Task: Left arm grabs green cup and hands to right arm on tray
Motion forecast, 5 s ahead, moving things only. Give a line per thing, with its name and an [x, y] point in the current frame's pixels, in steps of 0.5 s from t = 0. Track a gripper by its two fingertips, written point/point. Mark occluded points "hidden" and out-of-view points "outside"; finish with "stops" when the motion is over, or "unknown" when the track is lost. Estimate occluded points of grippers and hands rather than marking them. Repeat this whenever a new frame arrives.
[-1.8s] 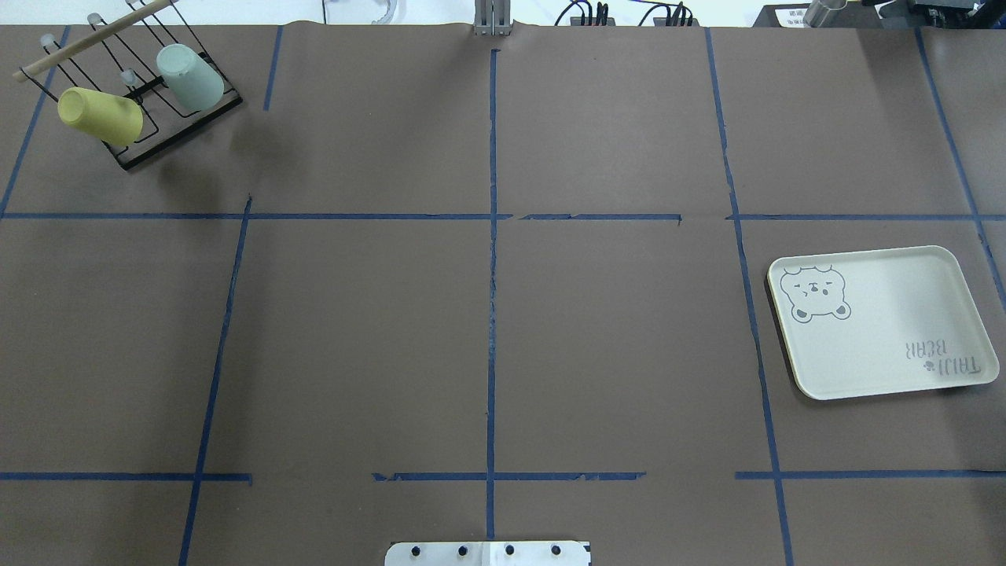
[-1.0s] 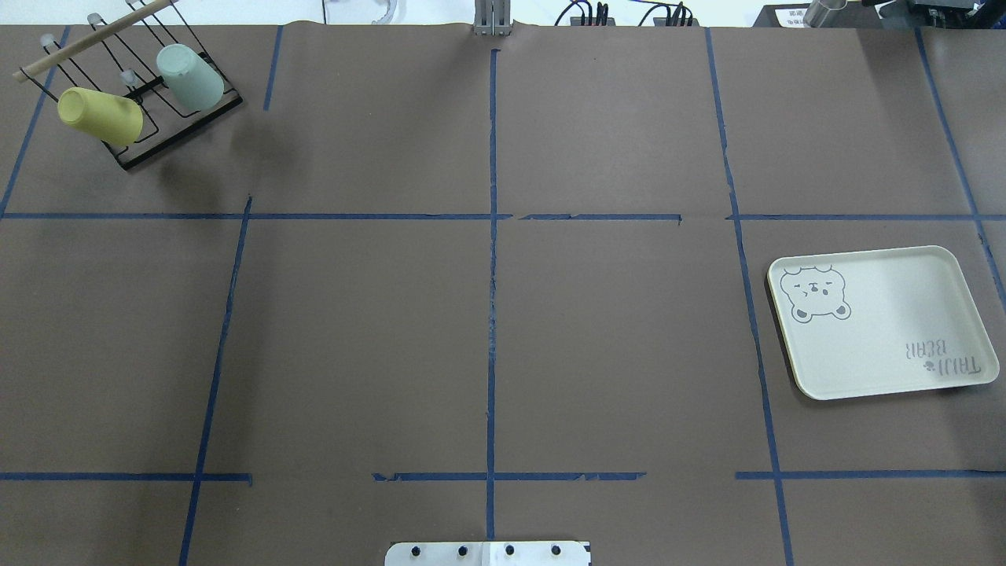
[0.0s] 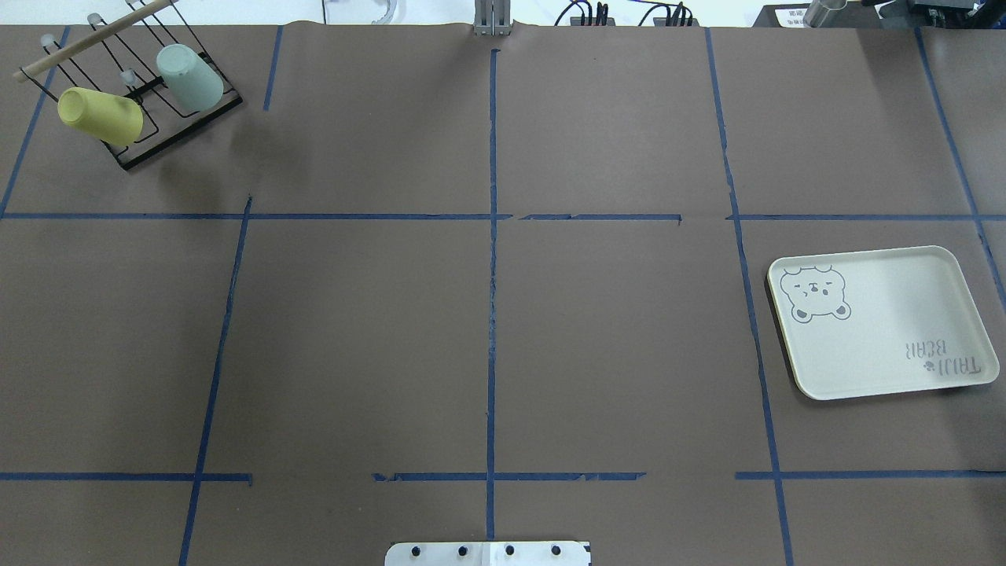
pale green cup: [190, 77] [190, 77] [190, 77] [190, 77] [190, 77] [190, 77] [190, 77] [190, 77] [191, 77] [183, 67] [147, 37]
robot's left gripper: outside [32, 71]/[91, 78] [123, 42]/[184, 49] [162, 41]/[221, 50] [160, 49]/[217, 58] [155, 55]/[212, 66] [155, 58]/[212, 68] [161, 63]/[217, 73] [166, 74]/[217, 83] [167, 61]/[208, 66] [122, 30]/[167, 35]

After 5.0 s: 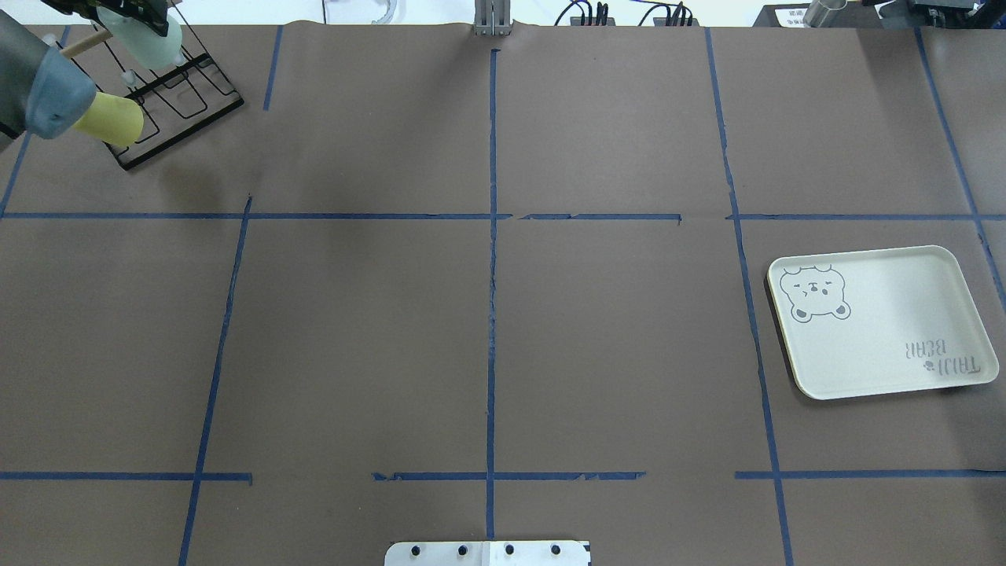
pale green cup: [143, 35] [153, 50] [201, 96] [250, 142] [316, 198] [377, 252] [412, 291] [438, 333] [454, 347] stops
robot's left gripper: [119, 28]/[165, 32] [125, 43]/[172, 39] [190, 104]/[229, 91] [248, 164]/[280, 146] [314, 214]/[340, 191] [363, 265]/[382, 241] [406, 304]/[421, 280] [437, 345]/[444, 321] [453, 360]/[460, 336] stops
robot's right gripper: outside outside outside [921, 225]/[961, 230] [803, 214]/[831, 231] [726, 246]/[733, 268] [654, 293]/[638, 321] [599, 304]/[585, 334] [536, 273]/[535, 308] [510, 281]/[514, 315] [497, 306]/[504, 338]

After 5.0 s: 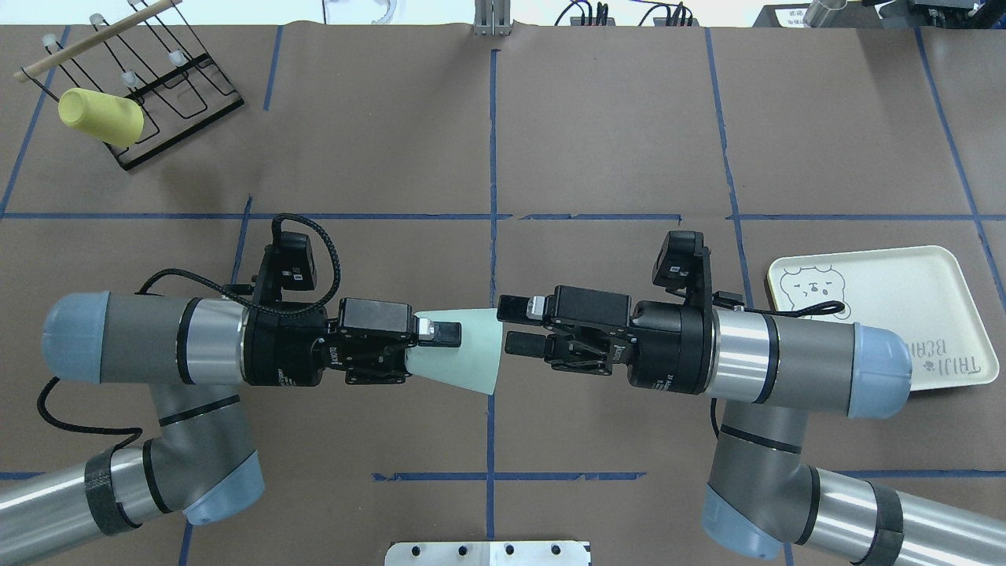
pale green cup: [457, 349] [457, 349] [458, 349] [460, 348] [464, 346] [466, 344] [468, 339] [468, 338] [470, 337] [540, 268] [660, 234]
robot's left gripper: [454, 361]/[462, 337] [455, 361]/[462, 337] [455, 361]/[462, 337] [456, 361]/[463, 337] [462, 359]/[469, 335] [463, 358]/[470, 333] [454, 359]/[462, 319] [443, 325]/[452, 283] [403, 233]/[417, 184] [321, 184]/[359, 149] [186, 150]/[244, 142]
robot's right gripper: [496, 307]/[504, 340] [485, 311]/[493, 342] [468, 316]/[474, 334] [467, 321]/[470, 330] [467, 321]/[470, 330] [470, 323]/[472, 327] [472, 323]/[473, 325] [472, 324]/[472, 325] [480, 313]/[481, 314] [528, 256]/[530, 257] [633, 221]/[635, 222]

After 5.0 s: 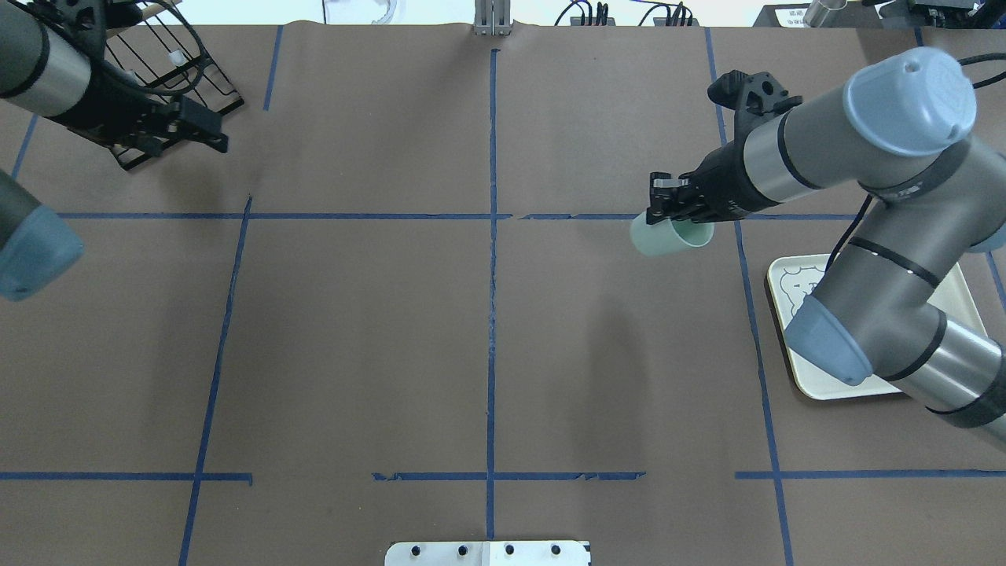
pale green cup: [671, 231] [739, 233] [909, 261] [922, 272] [909, 274] [896, 283] [888, 287] stops
robot's left gripper: [168, 150]/[228, 145] outside/[25, 191] outside outside outside outside outside outside outside outside outside
robot's right gripper: [645, 221]/[647, 221] [793, 239]/[796, 239] [879, 265]/[881, 264] [898, 278]/[901, 278] [882, 278]/[884, 278] [866, 290]/[884, 287] [881, 279]/[937, 271] outside outside outside outside

